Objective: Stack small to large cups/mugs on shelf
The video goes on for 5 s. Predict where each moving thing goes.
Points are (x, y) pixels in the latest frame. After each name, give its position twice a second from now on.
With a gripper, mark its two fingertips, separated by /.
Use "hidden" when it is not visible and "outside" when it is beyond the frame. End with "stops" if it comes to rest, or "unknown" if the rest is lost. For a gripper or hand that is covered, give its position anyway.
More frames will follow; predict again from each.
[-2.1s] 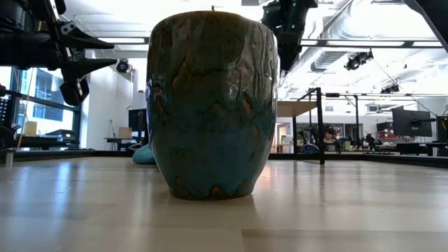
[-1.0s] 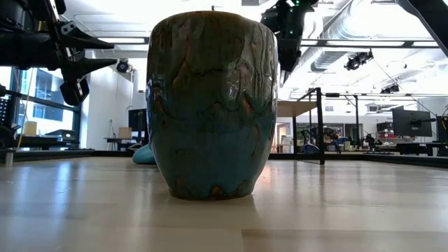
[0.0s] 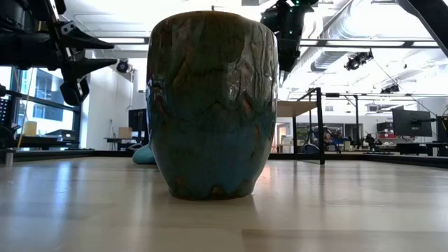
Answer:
robot's right gripper: (282, 82)/(282, 82) (280, 82)/(280, 82) (278, 82)/(278, 82) (278, 82)/(278, 82) (278, 87)/(278, 87) (277, 87)/(277, 87) (275, 87)/(275, 87) (272, 86)/(272, 86) stops

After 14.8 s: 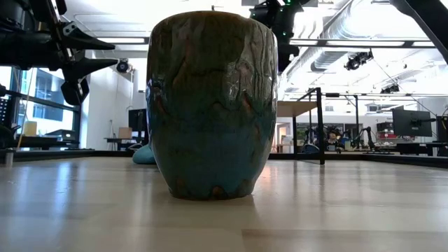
robot's left gripper: (122, 52)/(120, 41) (122, 52)/(120, 41) (122, 52)/(120, 41) (119, 50)/(116, 37) (112, 45)/(108, 31) (115, 48)/(111, 35) (115, 48)/(110, 35) (110, 43)/(106, 29) (115, 52)/(112, 38) (120, 53)/(120, 39) (129, 44)/(126, 30)
robot's right gripper: (272, 83)/(269, 84) (268, 74)/(265, 74) (266, 35)/(265, 38) outside outside (277, 5)/(271, 22) (275, 36)/(271, 53) (250, 7)/(241, 23) outside outside outside

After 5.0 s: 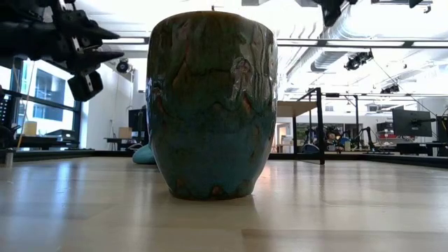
robot's left gripper: (129, 44)/(126, 30) (126, 62)/(127, 48) (149, 66)/(152, 52) (164, 68)/(171, 56) (159, 70)/(169, 61) (168, 83)/(179, 76) (170, 89)/(182, 83) (169, 104)/(181, 99) (173, 107)/(183, 103) (173, 108)/(175, 107) (175, 105)/(175, 105)
robot's right gripper: outside outside/(301, 11) (302, 3)/(300, 15) (305, 14)/(303, 25) (308, 21)/(305, 31) (316, 35)/(313, 44) (320, 33)/(315, 43) stops

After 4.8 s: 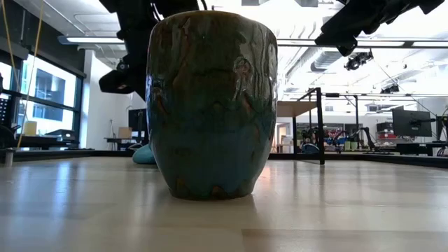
dark rounded mug: hidden hidden hidden (140, 123) (140, 126) (141, 129) (141, 132) (141, 132) (141, 131) (140, 130) (142, 123)
robot's left gripper: (174, 107)/(174, 107) (170, 90)/(171, 90) (164, 90)/(164, 90) (163, 109)/(163, 108) (170, 102)/(170, 101) (161, 97)/(162, 95) (153, 97)/(156, 94) (145, 97)/(150, 94) (150, 103)/(154, 101) (151, 102)/(151, 102) (150, 102)/(150, 102)

